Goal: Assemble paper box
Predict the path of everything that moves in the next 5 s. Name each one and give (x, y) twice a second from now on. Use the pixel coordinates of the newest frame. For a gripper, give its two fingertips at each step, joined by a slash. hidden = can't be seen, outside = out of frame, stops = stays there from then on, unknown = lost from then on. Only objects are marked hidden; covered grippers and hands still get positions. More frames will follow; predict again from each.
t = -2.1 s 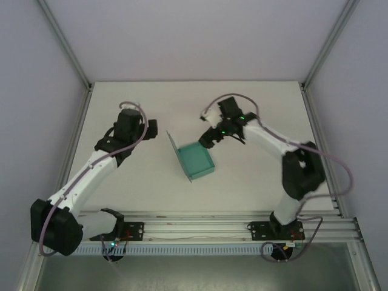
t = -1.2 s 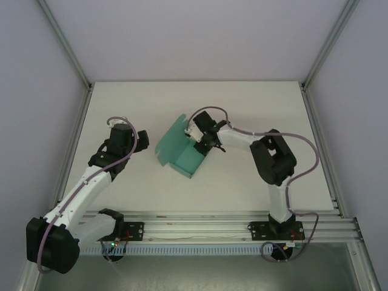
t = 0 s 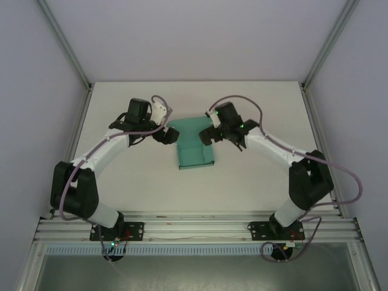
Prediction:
teal paper box: (194, 144) (194, 144) (194, 144) (195, 143) (197, 143) (202, 140) (203, 139) (201, 140) (201, 140) (200, 139) (199, 136)
robot's left gripper: (163, 122)/(178, 133) (163, 130)/(177, 142) (155, 148)/(168, 150) (175, 157)/(180, 158) (178, 156)/(183, 156) (181, 154)/(185, 154) (182, 152)/(186, 153) (172, 145)/(187, 149) (161, 115)/(180, 123) (181, 120)/(187, 127) (184, 124)/(184, 125)
robot's right gripper: (201, 136)/(216, 121) (209, 144)/(223, 134) (208, 149)/(215, 147) (203, 154)/(208, 153) (209, 154)/(210, 154) (215, 152)/(216, 152) (216, 153)/(217, 152) (205, 151)/(218, 146) (210, 129)/(229, 118) (210, 125)/(215, 118) (215, 126)/(215, 125)

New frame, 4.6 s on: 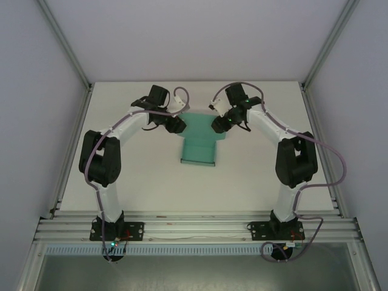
teal paper box: (200, 139) (198, 135) (197, 131) (198, 130) (198, 134) (195, 142) (189, 142) (188, 147) (188, 148) (190, 150) (193, 151)
robot's left gripper: (182, 122)/(186, 127) (183, 124)/(183, 124) (182, 117)/(183, 117) (186, 120)/(186, 120) (185, 133)/(185, 132) (175, 139)/(194, 140) (156, 136)/(175, 131) (156, 133)/(174, 128) (164, 142)/(179, 137) (176, 144)/(183, 141) (176, 146)/(183, 143)
robot's right gripper: (211, 126)/(214, 121) (215, 125)/(215, 125) (208, 120)/(209, 120) (209, 118)/(209, 118) (208, 128)/(209, 128) (205, 134)/(205, 134) (201, 137)/(201, 137) (200, 138)/(201, 138) (199, 141)/(200, 140) (199, 156)/(206, 150) (203, 163)/(220, 150)

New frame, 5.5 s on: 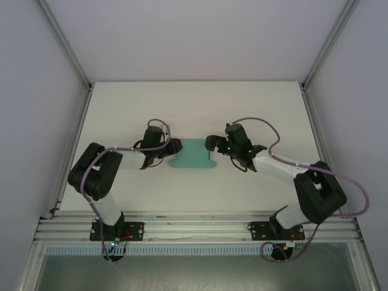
teal paper box: (193, 153) (190, 155) (187, 153) (189, 151) (196, 149) (201, 147) (201, 147) (199, 149) (195, 158) (193, 161) (194, 161)
robot's left gripper: (178, 145)/(183, 144) (176, 146)/(178, 145) (174, 145)/(176, 144) (165, 123)/(180, 127) (183, 139)/(190, 162) (184, 132)/(189, 154) (187, 138)/(189, 151) (186, 142)/(188, 151) (185, 151)/(186, 160) (188, 157)/(188, 166) (190, 157)/(191, 165)
robot's right gripper: (205, 143)/(224, 141) (197, 151)/(211, 153) (193, 148)/(199, 151) (198, 137)/(202, 140) (206, 131)/(210, 138) (205, 140)/(209, 147) (204, 140)/(207, 148) (202, 134)/(209, 151) (230, 117)/(249, 118) (216, 146)/(224, 135) (210, 147)/(211, 145)

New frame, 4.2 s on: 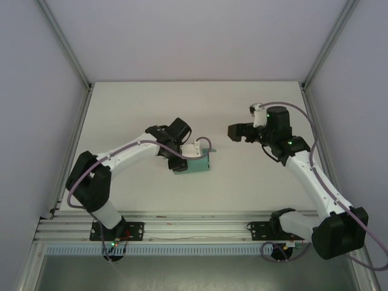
robot's left gripper: (185, 158)/(186, 167) (190, 157)/(190, 165) (190, 157)/(191, 165) (189, 155)/(191, 163) (189, 154)/(191, 162) (189, 155)/(191, 163) (191, 154)/(193, 162) (191, 154)/(193, 162) (193, 154)/(194, 162) stops
robot's right gripper: (227, 130)/(243, 122) (209, 151)/(214, 141) (210, 146)/(210, 146) (206, 141)/(206, 141) (205, 140)/(205, 140) (209, 146)/(209, 146) (209, 144)/(209, 144) (210, 146)/(210, 146) (209, 153)/(216, 148) (211, 147)/(217, 143) (213, 146)/(215, 144)

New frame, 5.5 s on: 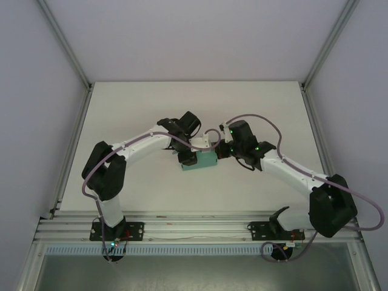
teal paper box: (199, 157) (198, 157) (196, 157) (192, 157) (190, 156) (189, 155) stops
robot's left gripper: (194, 153)/(195, 161) (193, 152)/(195, 161) (192, 150)/(195, 161) (185, 139)/(194, 157) (168, 145)/(176, 151) (168, 148)/(174, 151) (170, 151)/(170, 151) (172, 149)/(172, 149) stops
robot's right gripper: (212, 146)/(212, 146) (212, 146)/(212, 146) (210, 146)/(210, 146) (206, 146)/(206, 146) (202, 146)/(203, 146) (202, 146)/(202, 146) (202, 146)/(202, 146) (202, 147)/(202, 147) (202, 147)/(202, 147) (202, 148)/(202, 148) (200, 144)/(201, 144)

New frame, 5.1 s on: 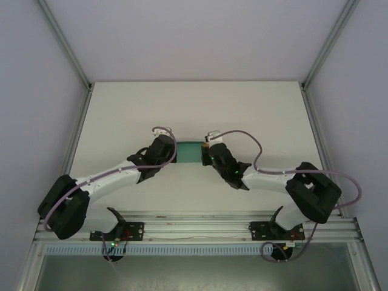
robot's left gripper: (172, 148)/(172, 148) (175, 146)/(176, 146) (176, 146)/(177, 146) (175, 147)/(177, 148) (160, 149)/(178, 151) (163, 149)/(176, 147) (172, 149)/(173, 149) (172, 145)/(172, 145) (173, 144)/(173, 144) (174, 145)/(174, 144) (163, 144)/(181, 143)
robot's right gripper: (200, 146)/(202, 145) (200, 142)/(212, 135) (207, 139)/(216, 136) (206, 143)/(212, 141) (205, 143)/(212, 142) (204, 143)/(210, 141) (203, 141)/(203, 141) (201, 139)/(208, 136) (197, 144)/(208, 141) (203, 142)/(204, 142) (197, 141)/(208, 137)

